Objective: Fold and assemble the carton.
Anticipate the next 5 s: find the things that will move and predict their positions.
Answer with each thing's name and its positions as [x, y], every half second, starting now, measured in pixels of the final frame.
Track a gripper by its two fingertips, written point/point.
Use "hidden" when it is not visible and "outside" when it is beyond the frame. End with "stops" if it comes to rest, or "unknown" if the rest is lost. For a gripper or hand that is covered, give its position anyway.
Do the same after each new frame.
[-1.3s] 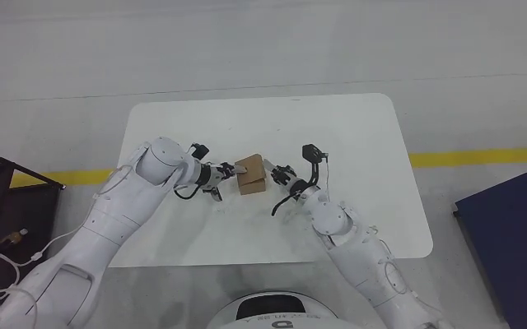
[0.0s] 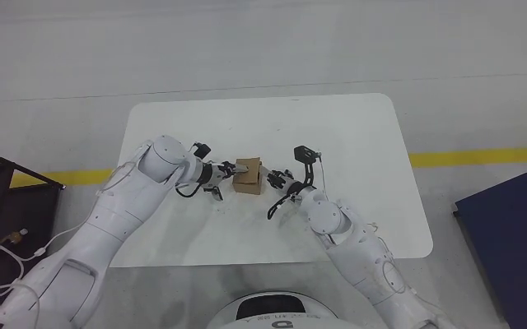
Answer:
left gripper: [248, 169]/[221, 200] [249, 169]/[222, 200] [248, 168]/[222, 199] [248, 168]/[222, 198] [249, 168]/[222, 199] [250, 171]/[223, 202] [250, 171]/[223, 202] [250, 171]/[223, 202] [250, 171]/[223, 202] [249, 171]/[222, 202] [221, 142]/[204, 180]
right gripper: [262, 166]/[260, 169] [264, 165]/[262, 167] [264, 166]/[263, 169] [263, 168]/[261, 171] [262, 169]/[261, 172] [263, 170]/[261, 173] [261, 171]/[260, 173] [260, 171]/[258, 174] [257, 169]/[256, 172] [256, 167]/[254, 169] [257, 156]/[254, 158]

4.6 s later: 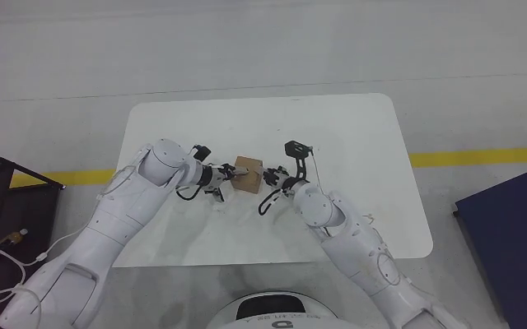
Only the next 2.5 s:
left gripper: [249, 171]/[222, 202] [214, 135]/[199, 174] [203, 135]/[190, 176] [193, 136]/[181, 177] [186, 136]/[175, 178] [186, 136]/[175, 178]
right gripper: [255, 166]/[254, 169] [257, 153]/[254, 155] [252, 160]/[249, 162] [246, 166]/[244, 169] [251, 170]/[249, 173] [266, 170]/[264, 173]

